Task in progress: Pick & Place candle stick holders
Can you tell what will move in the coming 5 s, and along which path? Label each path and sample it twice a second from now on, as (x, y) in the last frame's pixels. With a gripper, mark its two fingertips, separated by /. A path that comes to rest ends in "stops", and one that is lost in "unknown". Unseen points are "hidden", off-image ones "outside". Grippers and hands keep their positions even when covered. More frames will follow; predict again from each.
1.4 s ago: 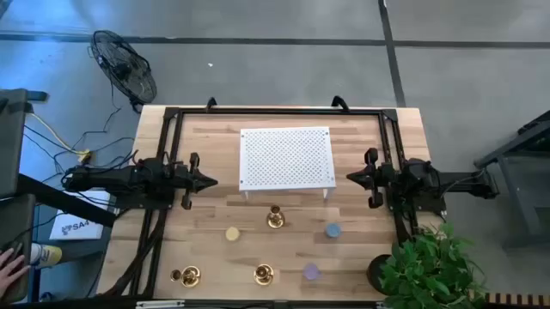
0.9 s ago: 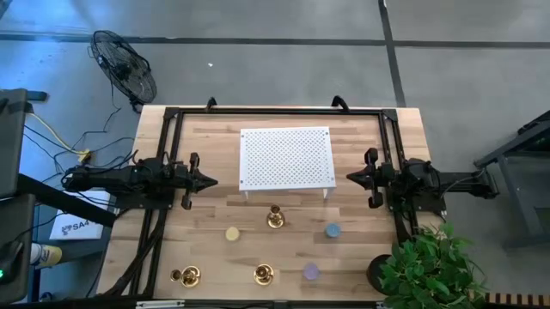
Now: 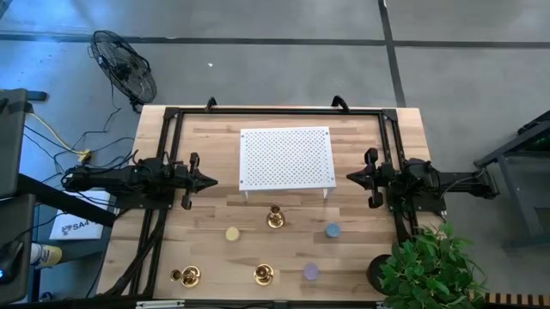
robot's right gripper: (346, 176)/(346, 176) (346, 176)/(346, 176) (347, 173)/(347, 173) (354, 176)/(354, 176) (356, 166)/(356, 166) (341, 148)/(341, 148) (313, 162)/(314, 152) (299, 195)/(297, 180) (292, 202)/(291, 188) (285, 209)/(284, 195) (279, 210)/(279, 196)

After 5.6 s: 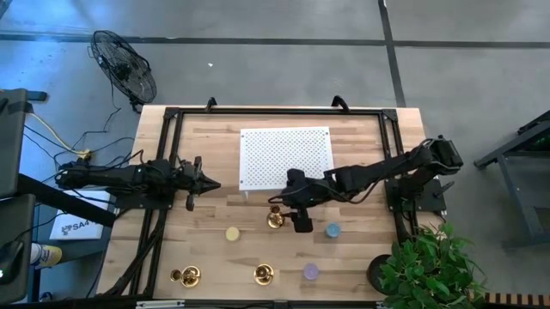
robot's left gripper: (220, 187)/(220, 187) (220, 186)/(220, 186) (220, 186)/(220, 186) (220, 186)/(220, 186) (220, 186)/(220, 186) (220, 186)/(220, 186) (220, 186)/(220, 186) (215, 185)/(215, 185) (213, 179)/(213, 179) (240, 187)/(240, 187) (259, 204)/(259, 204)
robot's right gripper: (280, 216)/(279, 200) (280, 217)/(279, 201) (279, 218)/(277, 202) (277, 218)/(276, 202) (274, 221)/(272, 205) (273, 216)/(272, 206) (273, 215)/(272, 207) (277, 218)/(275, 209) (281, 216)/(279, 207) (283, 220)/(281, 211) (289, 221)/(286, 211)

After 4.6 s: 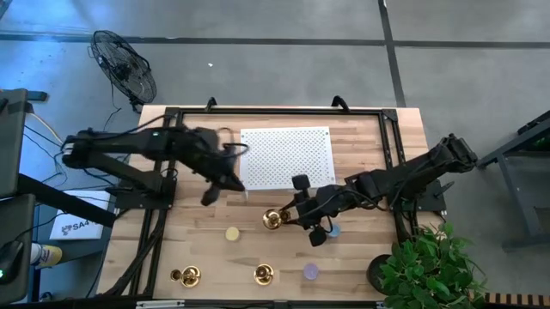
brass candlestick holder: (276, 219) (278, 217) (280, 215) (274, 206) (274, 204) (274, 204) (274, 204) (274, 204) (274, 203) (276, 199) (275, 177)
robot's left gripper: (246, 192)/(246, 192) (261, 199)/(261, 200) (268, 190)/(265, 201) (277, 205)/(272, 217) (281, 200)/(276, 212) (286, 200)/(281, 212) (284, 198)/(280, 210) (281, 203)/(281, 204) (282, 202)/(282, 203) (282, 201)/(282, 201) (288, 175)/(288, 176)
robot's right gripper: (284, 221)/(281, 212) (290, 221)/(288, 212) (291, 220)/(289, 210) (286, 212)/(284, 202) (284, 210)/(282, 200) (284, 210)/(282, 200) (285, 210)/(282, 200) (285, 210)/(283, 200) (284, 210)/(282, 196) (287, 213)/(283, 194) (305, 212)/(305, 192)

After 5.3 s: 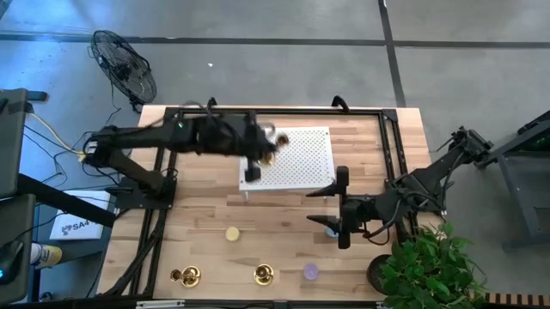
brass candlestick holder: (272, 151) (266, 139) (263, 132) (262, 128) (261, 128) (259, 130) (258, 130) (259, 135) stops
robot's left gripper: (276, 145)/(276, 146) (267, 122)/(267, 123) (271, 129)/(271, 130) (269, 127)/(269, 127) (265, 125)/(265, 126) (264, 125)/(264, 126) (263, 127)/(263, 127) (265, 136)/(265, 137) (262, 137)/(262, 138) (260, 142)/(261, 143) (261, 142)/(261, 143)

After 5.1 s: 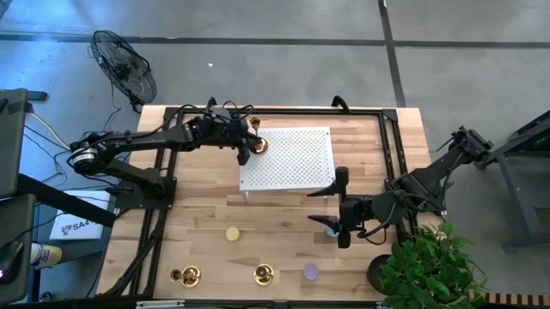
robot's left gripper: (261, 142)/(262, 143) (262, 145)/(262, 146) (261, 145)/(262, 146) (261, 145)/(262, 149) (259, 143)/(261, 150) (260, 144)/(262, 151) (247, 143)/(249, 150) (222, 164)/(224, 170) (215, 182)/(216, 188) (217, 202)/(219, 209) (221, 213)/(224, 220)

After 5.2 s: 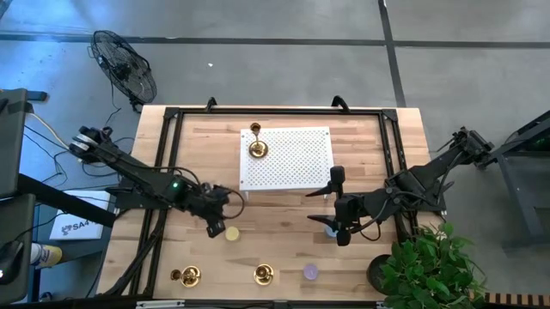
robot's left gripper: (223, 210)/(226, 218) (225, 206)/(228, 213) (227, 202)/(231, 209) (229, 203)/(232, 211) (229, 206)/(232, 214) (228, 208)/(231, 216) (225, 215)/(228, 222) (223, 234)/(226, 241) (224, 230)/(227, 237) stops
robot's right gripper: (308, 216)/(306, 197) (308, 216)/(306, 197) (308, 219)/(306, 199) (307, 220)/(304, 201) (304, 215)/(302, 196) (305, 223)/(300, 204) (305, 223)/(300, 204) (305, 221)/(300, 202) (306, 224)/(301, 205) (302, 229)/(296, 210) (304, 234)/(298, 215)

